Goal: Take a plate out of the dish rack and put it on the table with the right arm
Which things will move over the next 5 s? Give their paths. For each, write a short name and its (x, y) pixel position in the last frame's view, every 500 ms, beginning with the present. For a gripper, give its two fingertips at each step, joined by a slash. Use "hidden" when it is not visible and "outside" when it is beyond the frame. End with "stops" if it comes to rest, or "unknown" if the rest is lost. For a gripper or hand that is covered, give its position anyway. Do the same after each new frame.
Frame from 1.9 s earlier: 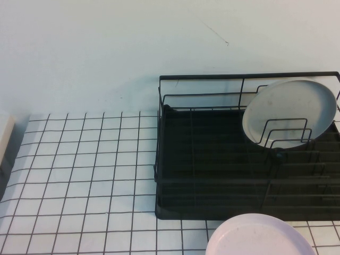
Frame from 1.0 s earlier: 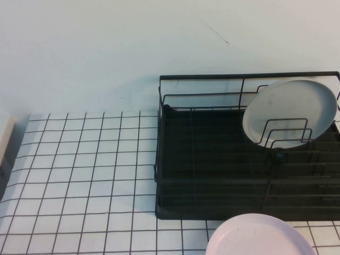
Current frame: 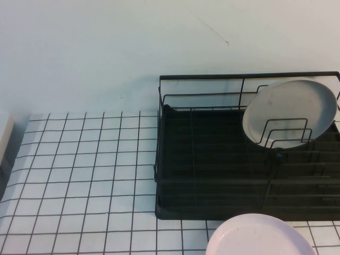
gray plate: (290, 114) (290, 114) (290, 100) (293, 86) (289, 254) (279, 248) (274, 249) (269, 250) (264, 252) (261, 254) (261, 254)
black robot gripper: outside (303, 99)/(320, 113) (305, 96)/(317, 114) outside outside (336, 249)/(338, 254) (332, 246)/(334, 254) (327, 242)/(329, 254) outside outside outside

